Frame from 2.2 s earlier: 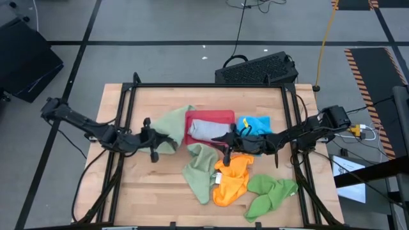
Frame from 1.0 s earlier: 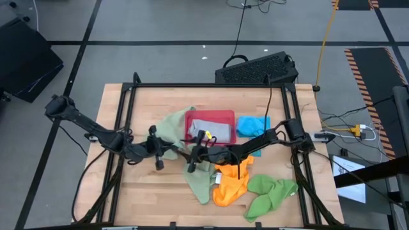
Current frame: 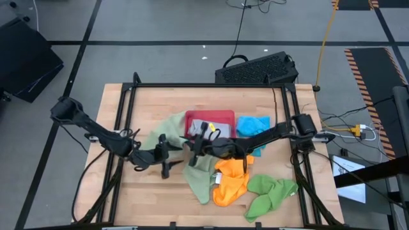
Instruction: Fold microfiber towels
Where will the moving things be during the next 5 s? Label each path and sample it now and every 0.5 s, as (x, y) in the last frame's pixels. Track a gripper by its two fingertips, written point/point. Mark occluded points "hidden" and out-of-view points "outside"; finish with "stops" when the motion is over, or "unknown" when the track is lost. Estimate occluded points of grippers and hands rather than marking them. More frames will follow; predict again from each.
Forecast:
pale green microfiber towel: (168, 135) (181, 149) (188, 153) (199, 145) (209, 137) (215, 135) (213, 138) (207, 147) (205, 150) stops
robot's left gripper: (183, 150)/(184, 161) (180, 166)/(180, 177) (177, 164)/(179, 176) (179, 169)/(180, 180) (188, 162)/(190, 172) (186, 151)/(190, 162) (193, 157)/(194, 162) (181, 151)/(181, 151) (198, 154)/(200, 163) (181, 119)/(189, 126) (195, 159)/(197, 166)
robot's right gripper: (180, 137)/(180, 137) (190, 138)/(190, 138) (199, 139)/(199, 138) (211, 118)/(212, 118) (225, 105)/(225, 105) (229, 102)/(229, 102) (229, 102)/(229, 102) (219, 124)/(219, 124) (212, 124)/(212, 124) (212, 136)/(212, 136) (214, 140)/(214, 140)

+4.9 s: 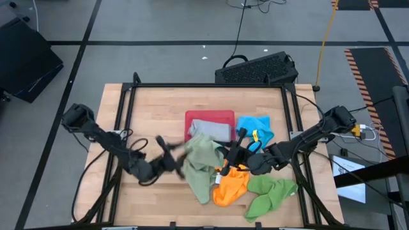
robot's left gripper: (190, 143)/(194, 151) (201, 185)/(200, 194) (213, 168)/(219, 180) (208, 150)/(217, 159) (204, 162)/(208, 167) (217, 174)/(219, 179) (216, 162)/(224, 174) (210, 143)/(220, 154) (193, 146)/(196, 151) (208, 173)/(209, 179) (218, 152)/(221, 162)
robot's right gripper: (214, 141)/(214, 141) (213, 145)/(213, 145) (215, 151)/(215, 151) (215, 152)/(215, 152) (219, 151)/(219, 151) (218, 141)/(218, 141) (218, 132)/(218, 132) (217, 133)/(217, 132) (218, 140)/(218, 140) (215, 137)/(215, 137) (214, 136)/(214, 136)

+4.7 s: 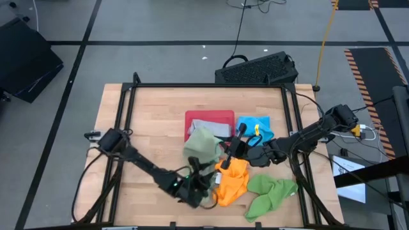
pale green microfiber towel: (203, 146) (203, 146) (201, 148) (199, 151) (197, 156) (194, 161) (193, 162) (192, 162) (193, 162) (193, 159) (196, 157)
robot's left gripper: (213, 162)/(215, 171) (218, 151)/(220, 160) (217, 153)/(218, 156) (204, 160)/(205, 160) (179, 174)/(179, 174) (179, 175)/(180, 180) (175, 189)/(174, 199) (176, 191)/(173, 199) (175, 183)/(174, 187) (176, 175)/(176, 175) (177, 167)/(177, 167)
robot's right gripper: (214, 137)/(214, 137) (214, 136)/(214, 136) (214, 136)/(214, 136) (215, 149)/(215, 149) (206, 162)/(206, 162) (208, 158)/(208, 158) (206, 151)/(206, 151) (205, 149)/(205, 149) (205, 151)/(205, 151) (207, 153)/(207, 153) (210, 145)/(210, 145)

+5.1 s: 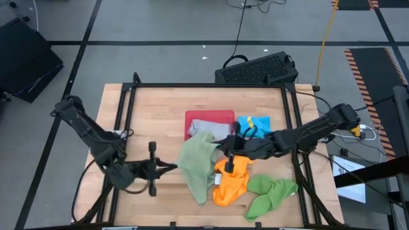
pale green microfiber towel: (197, 157) (187, 160) (196, 155) (198, 150) (198, 153) (198, 157) (199, 157) stops
robot's left gripper: (178, 167)/(178, 167) (155, 145)/(155, 145) (161, 126)/(161, 126) (167, 124)/(167, 124) (177, 144)/(177, 144) (169, 166)/(169, 166) (164, 167)/(164, 167) (166, 168)/(166, 172) (166, 142)/(169, 151) (172, 137)/(172, 146) (172, 146)/(172, 150)
robot's right gripper: (211, 144)/(212, 144) (227, 149)/(227, 148) (226, 128)/(226, 128) (220, 120)/(220, 120) (217, 137)/(217, 137) (223, 150)/(223, 150) (228, 157)/(228, 157) (231, 171)/(231, 163) (232, 169)/(232, 160) stops

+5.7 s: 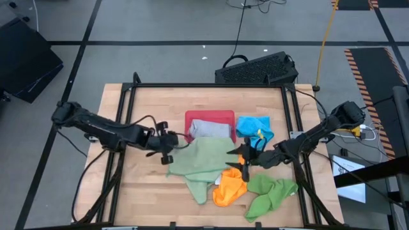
pale green microfiber towel: (202, 158) (202, 161) (202, 163) (203, 165) (207, 165) (212, 165) (213, 165) (213, 165) (210, 165) (207, 163) (207, 162)
robot's left gripper: (177, 142)/(177, 143) (179, 152)/(179, 152) (177, 160)/(177, 160) (179, 168)/(179, 170) (182, 164)/(183, 176) (186, 160)/(187, 171) (204, 156)/(201, 170) (202, 169)/(202, 170) (183, 187)/(183, 188) (183, 179)/(183, 184) (195, 178)/(195, 186)
robot's right gripper: (225, 162)/(227, 153) (205, 157)/(207, 145) (184, 169)/(184, 156) (187, 161)/(187, 160) (204, 159)/(204, 159) (211, 169)/(211, 169) (212, 170)/(212, 169) (212, 169)/(212, 169) (202, 163)/(202, 163) (196, 162)/(196, 162) (196, 154)/(196, 154)

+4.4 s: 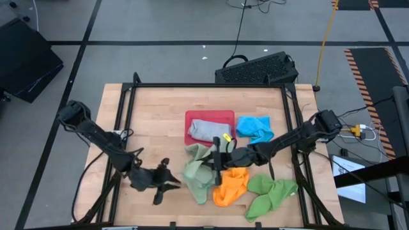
pale green microfiber towel: (207, 164) (207, 162) (208, 161) (207, 161) (206, 162) (206, 163) (206, 164) (205, 164) (205, 163) (203, 164) (197, 167)
robot's left gripper: (182, 183)/(181, 187) (192, 179)/(192, 186) (201, 172)/(202, 181) (204, 165)/(205, 173) (200, 183)/(200, 183) (182, 178)/(182, 178) (181, 169)/(181, 173) (178, 162)/(181, 173) (187, 166)/(190, 181) (185, 182)/(185, 183) (178, 177)/(178, 177)
robot's right gripper: (196, 162)/(196, 162) (196, 155)/(196, 155) (196, 152)/(196, 151) (197, 149)/(197, 149) (197, 154)/(197, 154) (197, 161)/(197, 161) (198, 160)/(198, 159) (196, 159)/(196, 159) (195, 155)/(195, 155) (195, 161)/(195, 159) (199, 173)/(200, 164)

